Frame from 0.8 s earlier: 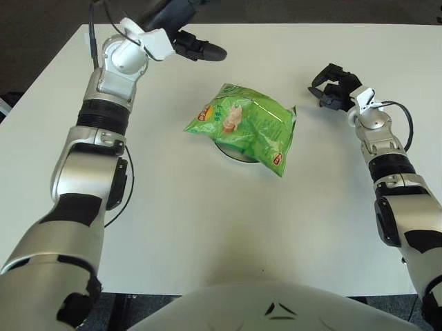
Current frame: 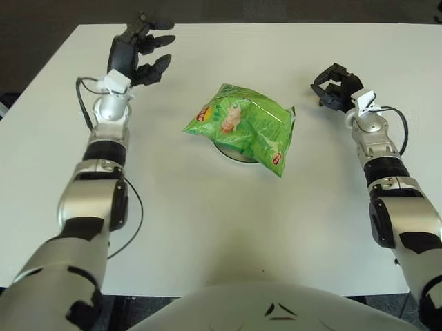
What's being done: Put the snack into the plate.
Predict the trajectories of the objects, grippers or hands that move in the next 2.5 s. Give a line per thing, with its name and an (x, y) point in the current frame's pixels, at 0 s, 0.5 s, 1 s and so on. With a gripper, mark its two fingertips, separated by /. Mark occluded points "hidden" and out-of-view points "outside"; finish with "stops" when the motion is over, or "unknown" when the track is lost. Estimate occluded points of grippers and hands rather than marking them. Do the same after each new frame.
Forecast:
left black robot gripper: (170, 55)/(174, 26) (170, 67)/(174, 51) (171, 75)/(175, 67) (174, 76)/(178, 70) (177, 78)/(181, 73) (179, 79)/(182, 75)

